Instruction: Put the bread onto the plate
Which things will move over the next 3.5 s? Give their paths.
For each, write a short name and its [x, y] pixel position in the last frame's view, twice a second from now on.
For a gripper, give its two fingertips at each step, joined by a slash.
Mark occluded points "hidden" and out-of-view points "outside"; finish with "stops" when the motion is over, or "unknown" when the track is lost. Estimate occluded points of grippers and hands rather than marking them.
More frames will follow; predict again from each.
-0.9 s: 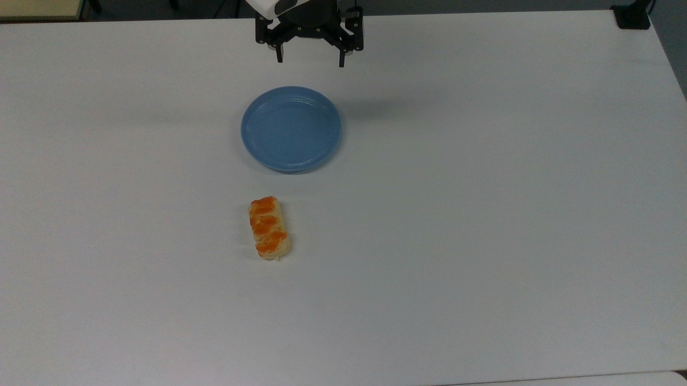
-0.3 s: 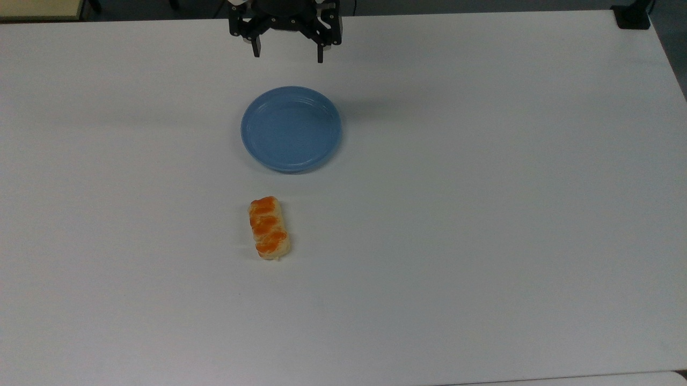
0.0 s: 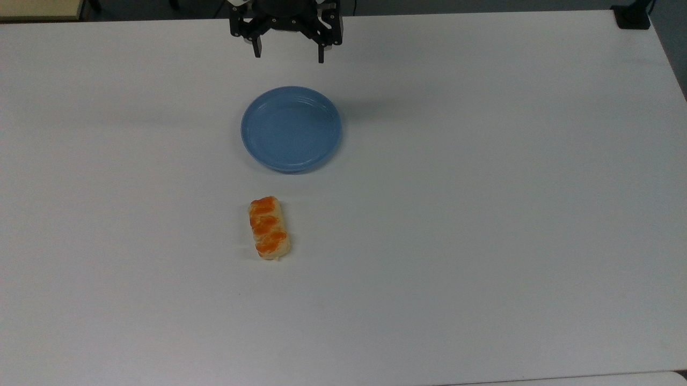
golden bread roll: [269, 228] [269, 228] [269, 228] [269, 228] [272, 221] [283, 139] [296, 126] [303, 131]
gripper: [262, 54]/[318, 58] [253, 93]/[310, 95] [248, 196]/[301, 197] [246, 233]/[294, 232] [258, 236]/[290, 235] [267, 138]/[300, 136] [287, 125]/[322, 122] [281, 111]/[328, 108]

